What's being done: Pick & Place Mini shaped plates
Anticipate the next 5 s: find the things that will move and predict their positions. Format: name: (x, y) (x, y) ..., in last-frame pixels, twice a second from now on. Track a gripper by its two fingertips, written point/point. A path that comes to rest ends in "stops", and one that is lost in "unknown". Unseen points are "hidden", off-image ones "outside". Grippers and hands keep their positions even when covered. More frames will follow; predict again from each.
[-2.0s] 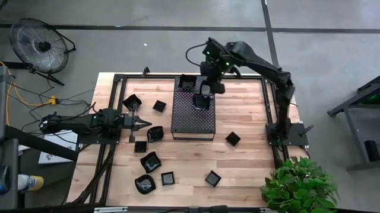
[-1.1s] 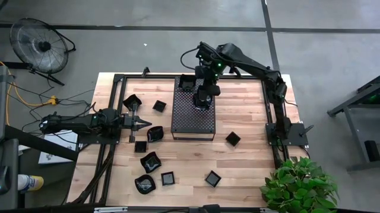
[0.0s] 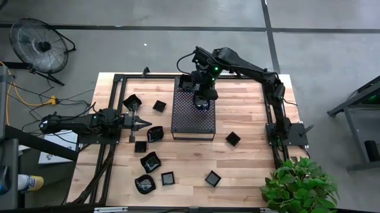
robot's right gripper: (199, 92)/(199, 92) (200, 92)/(200, 92) (200, 92)/(200, 91) (203, 91)/(203, 89) (220, 95)/(220, 93) (232, 111)/(233, 109) (238, 130)/(239, 128) (234, 134)/(236, 132) stops

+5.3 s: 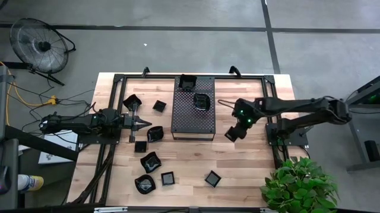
black square mini plate: (232, 134) (223, 125) (210, 123) (200, 124) (196, 124) (193, 123) stops
robot's right gripper: (234, 131)/(234, 131) (225, 120)/(225, 120) (212, 119)/(212, 119) (199, 121)/(199, 121) (196, 115)/(196, 115) (195, 117)/(195, 117) (194, 118)/(195, 117) (203, 122)/(205, 120) (226, 147)/(228, 143) (227, 167)/(228, 164) (218, 173)/(219, 170)

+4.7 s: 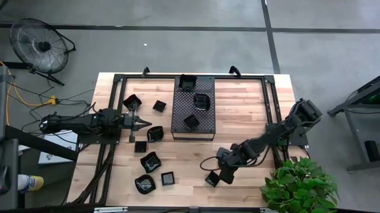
black square mini plate: (213, 179) (213, 179) (213, 179) (213, 179) (214, 179) (204, 170) (192, 159) (186, 145) (190, 127) (191, 120) (191, 121)
robot's right gripper: (224, 170)/(225, 167) (216, 174)/(218, 171) (214, 175)/(215, 172) (214, 176)/(216, 173) (215, 175)/(215, 174) (208, 181)/(208, 180) (190, 166)/(190, 165) (188, 137)/(188, 137) (192, 118)/(192, 118) stops

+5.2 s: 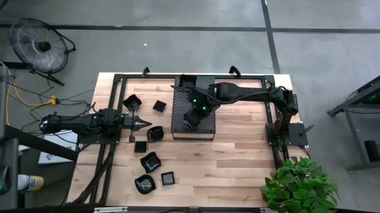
robot's right gripper: (194, 117)/(195, 117) (195, 118)/(195, 118) (194, 119)/(194, 119) (193, 119)/(194, 119) (192, 119)/(195, 118) (193, 118)/(196, 116) (203, 119)/(206, 117) (216, 124)/(219, 121) (221, 144)/(224, 140) (210, 175)/(210, 171) (197, 188)/(195, 184)

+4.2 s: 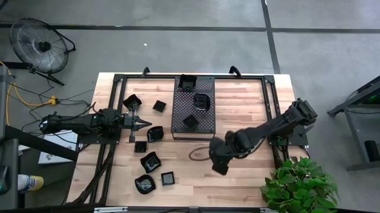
robot's right gripper: (219, 158)/(221, 154) (204, 181)/(203, 177) (190, 190)/(188, 187) (175, 189)/(174, 185) (174, 187)/(173, 183) (171, 177)/(172, 174) stops

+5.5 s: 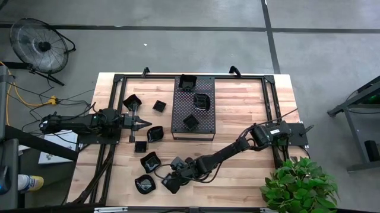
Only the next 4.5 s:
black square mini plate: (169, 180) (169, 181) (171, 180) (172, 178) (178, 168) (189, 154) (198, 140) (194, 123) (191, 121) (190, 120)
robot's right gripper: (172, 177)/(172, 177) (172, 177)/(172, 177) (172, 178)/(172, 178) (174, 174)/(174, 174) (179, 163)/(179, 163) (193, 150)/(193, 150) (202, 137)/(202, 137) (200, 122)/(200, 122) (195, 118)/(195, 118) (193, 116)/(193, 116)

